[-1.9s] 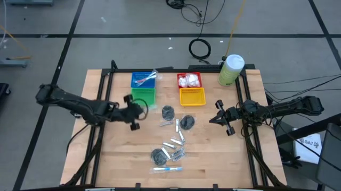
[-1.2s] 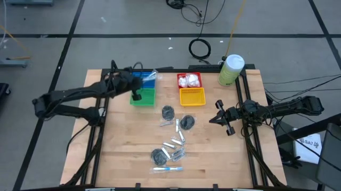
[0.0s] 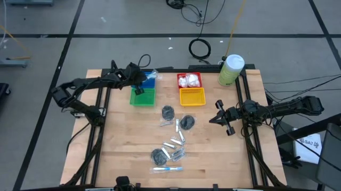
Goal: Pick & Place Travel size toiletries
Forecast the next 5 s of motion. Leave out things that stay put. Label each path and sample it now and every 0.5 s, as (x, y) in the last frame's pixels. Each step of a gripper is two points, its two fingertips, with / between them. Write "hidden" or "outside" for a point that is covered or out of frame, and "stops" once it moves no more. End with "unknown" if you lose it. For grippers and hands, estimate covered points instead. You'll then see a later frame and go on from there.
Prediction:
robot's left gripper: (142, 78)/(143, 79) (145, 81)/(146, 83) (146, 79)/(147, 83) (144, 74)/(146, 80) (156, 90)/(157, 98) (166, 117)/(165, 125) (166, 128)/(165, 138) (155, 112)/(156, 120) (168, 110)/(171, 117) stops

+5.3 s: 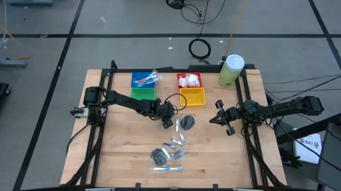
wrapped dark round pack: (169, 112) (170, 110) (165, 104) (151, 94) (143, 92) (143, 94) (144, 95) (144, 96) hidden hidden hidden
robot's left gripper: (168, 112)/(169, 116) (170, 112)/(170, 113) (168, 103)/(168, 103) (149, 93)/(149, 93) (140, 94)/(140, 94) (142, 93)/(142, 93) (141, 93)/(143, 94) (143, 99)/(146, 102) (137, 99)/(141, 101) (139, 95)/(142, 98) (130, 98)/(132, 99)

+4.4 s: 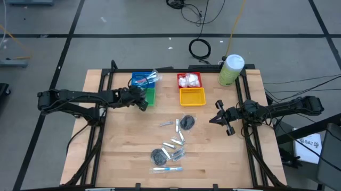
robot's left gripper: (142, 96)/(145, 98) (131, 96)/(133, 98) (138, 101)/(139, 102) (152, 96)/(154, 97) (147, 91)/(148, 92) (142, 94)/(143, 95) (143, 99)/(144, 100) (144, 94)/(146, 95) (159, 103)/(160, 105) (158, 127)/(158, 129) (153, 149)/(152, 152)

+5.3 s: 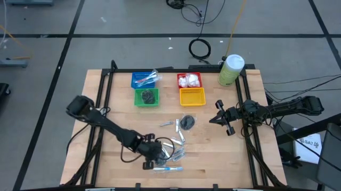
wrapped dark round pack: (159, 157) (159, 157) (157, 149) (155, 144) (154, 137) (153, 130) (152, 122) (147, 105) (144, 92) (144, 93) (146, 95)
silver nail clipper: (166, 153) (166, 153) (163, 146) (161, 143) stops
robot's left gripper: (158, 154)/(158, 157) (158, 148)/(157, 158) (150, 141)/(150, 148) (147, 137)/(147, 141) (150, 140)/(150, 141) (150, 139)/(150, 139) (149, 116)/(149, 116) (143, 91)/(143, 91) (138, 87)/(138, 87) (138, 93)/(138, 93) (139, 96)/(140, 96)

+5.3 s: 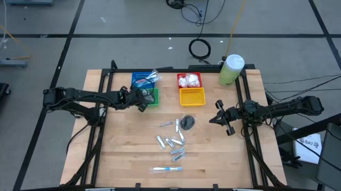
robot's left gripper: (140, 95)/(140, 96) (139, 93)/(143, 97) (145, 89)/(151, 94) (160, 99)/(163, 106) (140, 99)/(140, 108) (130, 104)/(129, 113) (128, 105)/(127, 113) (128, 106)/(127, 114) (128, 101)/(128, 110) stops
robot's right gripper: (209, 123)/(209, 123) (209, 123)/(209, 123) (209, 123)/(209, 123) (209, 123)/(209, 123) (209, 123)/(209, 123) (209, 122)/(209, 122) (210, 120)/(210, 120) (212, 118)/(212, 118) (206, 115)/(205, 114) (185, 122)/(186, 114) (186, 126)/(188, 120)

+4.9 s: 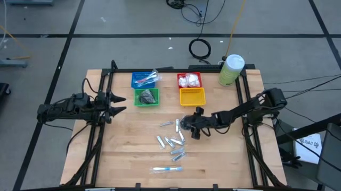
wrapped dark round pack: (187, 122) (186, 122) (185, 122) (183, 122) (181, 121) (181, 122) (181, 123) (181, 123) (174, 115) (160, 103) (140, 94)
robot's left gripper: (127, 99)/(127, 107) (127, 99)/(127, 107) (128, 101)/(129, 108) (141, 105)/(142, 112) (159, 111)/(159, 116) (175, 117)/(176, 123) (178, 119)/(180, 124) (179, 123)/(180, 125) (177, 118)/(177, 119) (153, 99)/(153, 99) (138, 95)/(138, 95)
robot's right gripper: (186, 126)/(187, 119) (187, 126)/(189, 121) (186, 124)/(186, 124) (181, 124)/(181, 124) (182, 123)/(182, 123) (182, 124)/(182, 124) (181, 125)/(181, 125) (181, 125)/(181, 125) (182, 124)/(182, 122) (195, 120)/(196, 113) (203, 116)/(204, 110)

